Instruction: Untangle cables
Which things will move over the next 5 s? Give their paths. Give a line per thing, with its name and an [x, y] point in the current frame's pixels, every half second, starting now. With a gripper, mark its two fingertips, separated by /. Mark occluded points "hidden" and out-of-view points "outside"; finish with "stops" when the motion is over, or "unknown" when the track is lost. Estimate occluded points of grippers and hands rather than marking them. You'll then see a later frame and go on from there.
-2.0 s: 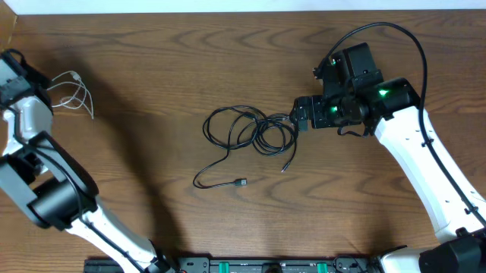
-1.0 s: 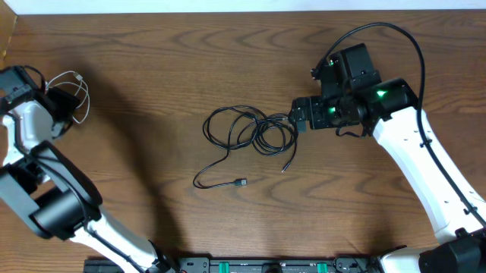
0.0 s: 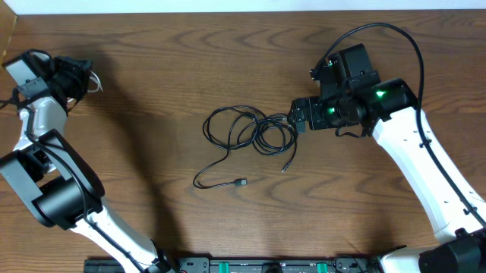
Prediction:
short black cable: [249, 129] [249, 129] [249, 129] [249, 129] [249, 129] [250, 129] [250, 124] [248, 97] [269, 59] [258, 55] [238, 85]
left gripper: [91, 63]/[90, 67] [82, 96]/[79, 99] [73, 130]/[68, 132] [100, 128]/[83, 142] [182, 109]/[154, 133] [219, 122]/[208, 128] [222, 116]/[219, 120] [254, 67]/[253, 70] [270, 14]/[269, 18] [249, 5]/[249, 10] [231, 31]/[232, 36]
right gripper: [289, 114]/[290, 121] [290, 116]/[291, 122] [291, 117]/[293, 123] [291, 117]/[292, 123] [292, 117]/[293, 123] [294, 117]/[296, 123] [291, 115]/[293, 121] [279, 109]/[281, 114] [261, 106]/[263, 110] [277, 97]/[278, 101] [301, 82]/[301, 86]

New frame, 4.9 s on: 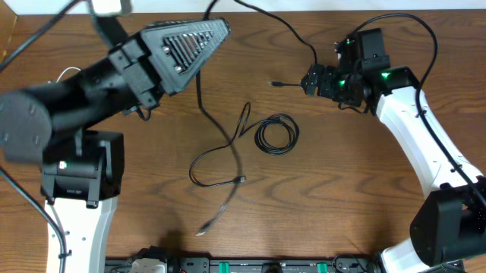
short black cable: [235, 80] [249, 105] [249, 107] [252, 110] [252, 112] [252, 113] [251, 108] stops
left gripper: [228, 24]/[229, 30] [241, 56]/[241, 60] [242, 58]/[242, 61] [252, 63]/[252, 67] [253, 63]/[253, 67] [253, 63]/[253, 67] [246, 60]/[246, 64] [240, 58]/[240, 63] [246, 55]/[245, 69] [245, 38]/[238, 73] [238, 37]/[235, 68]
right gripper: [301, 83]/[302, 86] [297, 81]/[298, 85] [278, 77]/[279, 80] [257, 93]/[259, 96] [258, 91]/[259, 94] [262, 83]/[263, 86] [269, 79]/[270, 82] [274, 76]/[275, 79] [263, 75]/[264, 78] [254, 77]/[255, 80] [250, 77]/[250, 80]

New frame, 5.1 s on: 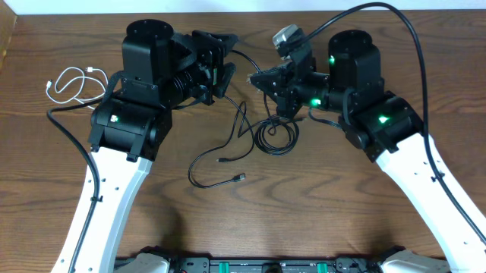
short black cable: [253, 108] [250, 106] [250, 106] [246, 101] [243, 86] [256, 75] [232, 62] [132, 45] [95, 58] [133, 94] [125, 106]
left gripper: [237, 38]/[234, 67] [235, 39]/[232, 63] [238, 42]/[237, 55] [241, 40]/[240, 45] [253, 22]/[253, 26] [260, 4]/[261, 7] [251, 0]/[254, 0] outside [59, 8]/[63, 11] [107, 47]/[108, 53] [90, 82]/[91, 86]
right gripper: [249, 77]/[250, 80] [252, 77]/[253, 80] [250, 79]/[251, 82] [251, 81]/[251, 84] [270, 81]/[271, 85] [302, 81]/[304, 86] [320, 83]/[321, 88] [320, 86]/[321, 91] [318, 88]/[318, 92] stops

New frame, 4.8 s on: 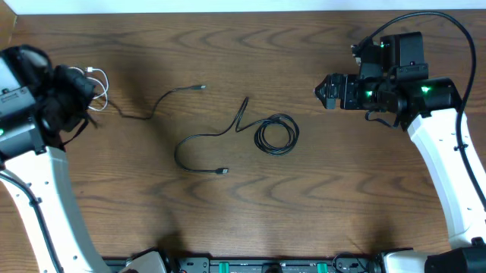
white cable: [79, 88] [79, 88] hidden hidden hidden [94, 89] stops
short black cable: [129, 105] [118, 108] [157, 95] [155, 112] [152, 129] [129, 138] [103, 149] [93, 148] [83, 147] [78, 149] [79, 153]
left gripper: [91, 89]/[91, 94] [89, 70]/[90, 74] [165, 53]/[165, 57] [148, 74]/[148, 78] [131, 94]/[131, 99] [104, 118]/[102, 123] [46, 140]/[44, 146] outside outside outside [21, 153]/[9, 164]

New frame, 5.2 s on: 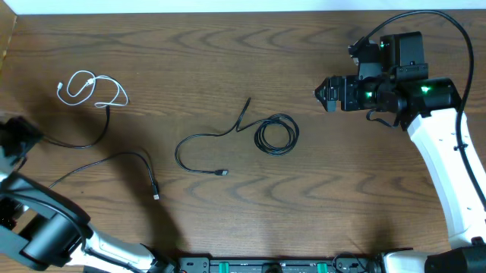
short black cable: [79, 155] [74, 159] [71, 159] [71, 159] [71, 159] [71, 159] [71, 159] [71, 160] [69, 164] [68, 168] [68, 168]
left gripper: [21, 153]/[9, 164] [73, 152]/[61, 152] [87, 153]/[75, 152] [93, 152]/[79, 150] [99, 148]/[84, 146] [103, 145]/[89, 144] [105, 145]/[92, 144] [105, 147]/[95, 147] [103, 151]/[94, 151] [101, 148]/[89, 148] [102, 142]/[87, 142]

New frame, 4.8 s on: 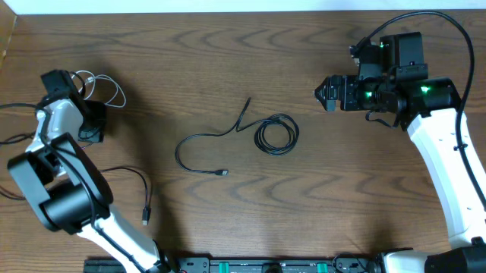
short black cable: [68, 168] [68, 168] [68, 168] [68, 168] [70, 167] [79, 170] [81, 171] [81, 171] [81, 171] [78, 169] [75, 170]
left gripper: [101, 141]/[87, 141] [103, 143]/[88, 144] [104, 140]/[90, 143] [105, 140]/[96, 143] [105, 149]/[101, 152] [112, 163]/[107, 165] [83, 145]/[75, 145] [67, 141]/[62, 141] [64, 144]/[60, 145] [61, 149]/[58, 150] [58, 156]/[55, 156]

